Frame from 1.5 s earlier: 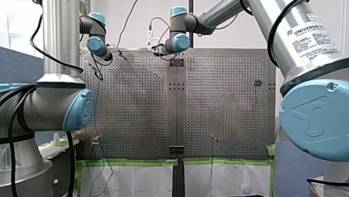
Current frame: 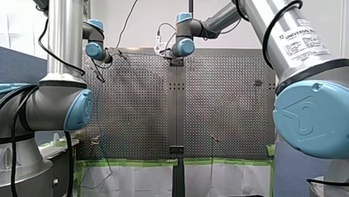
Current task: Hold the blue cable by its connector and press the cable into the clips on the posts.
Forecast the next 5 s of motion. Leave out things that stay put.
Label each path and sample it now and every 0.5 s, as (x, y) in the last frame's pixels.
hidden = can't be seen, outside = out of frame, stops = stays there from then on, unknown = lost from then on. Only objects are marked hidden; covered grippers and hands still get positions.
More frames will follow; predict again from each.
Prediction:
blue cable: (98, 93) (99, 93) (100, 93) (102, 96) (103, 98) stops
robot's left gripper: (109, 58) (109, 58) (110, 60) (108, 62) (109, 64) (112, 44) (115, 39) (117, 48) stops

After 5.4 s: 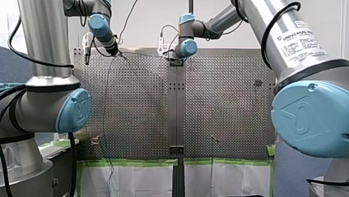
blue cable: (105, 100) (105, 100) (105, 100) (105, 100) (105, 100) (105, 100) (105, 99) (102, 93) (100, 87) (103, 81) (106, 75)
robot's left gripper: (115, 50) (119, 49) (128, 47) (131, 49) (132, 52) (132, 51) (131, 51) (133, 55) (137, 69) (139, 78) (143, 95)
robot's right gripper: (169, 56) (169, 56) (170, 56) (170, 55) (169, 55) (169, 55) (169, 55) (169, 57) (171, 68) (175, 79) (179, 87)

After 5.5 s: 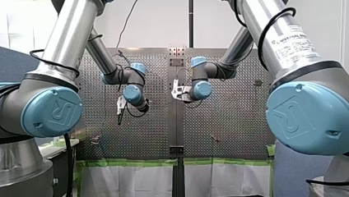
blue cable: (109, 69) (117, 69) (125, 70) (132, 75) (138, 84) (143, 90) (147, 93) (150, 97) (153, 100) (155, 100) (157, 98)
robot's left gripper: (146, 108) (153, 110) (157, 118) (163, 127) (168, 139) (179, 147) (181, 146) (191, 153) (196, 164) (202, 157) (207, 145)
robot's right gripper: (185, 98) (188, 122) (194, 133) (201, 147) (209, 152) (215, 146) (223, 148) (233, 151) (239, 148) (242, 147) (242, 145)

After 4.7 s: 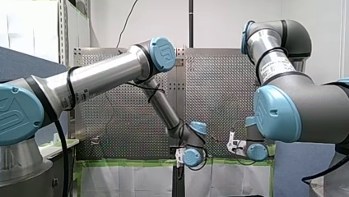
robot's left gripper: (205, 153) (207, 141) (206, 141) (204, 142) (205, 148) (207, 146) (209, 142) (209, 138) (207, 143) (208, 140) (204, 141)
robot's right gripper: (244, 147) (239, 144) (240, 139) (243, 140) (245, 141) (248, 139) stops

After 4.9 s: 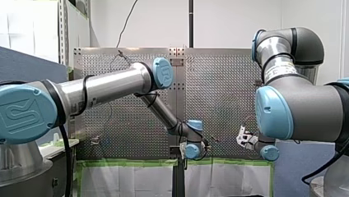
robot's left gripper: (205, 143) (200, 136) (200, 137) (200, 142) (206, 141) (212, 145) (212, 143) (213, 143) (213, 143) (210, 141) (206, 130)

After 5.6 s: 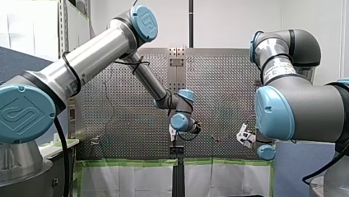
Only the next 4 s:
robot's left gripper: (198, 127) (194, 123) (192, 115) (187, 109) (180, 105) (173, 97) (162, 92) (157, 100) (157, 99)

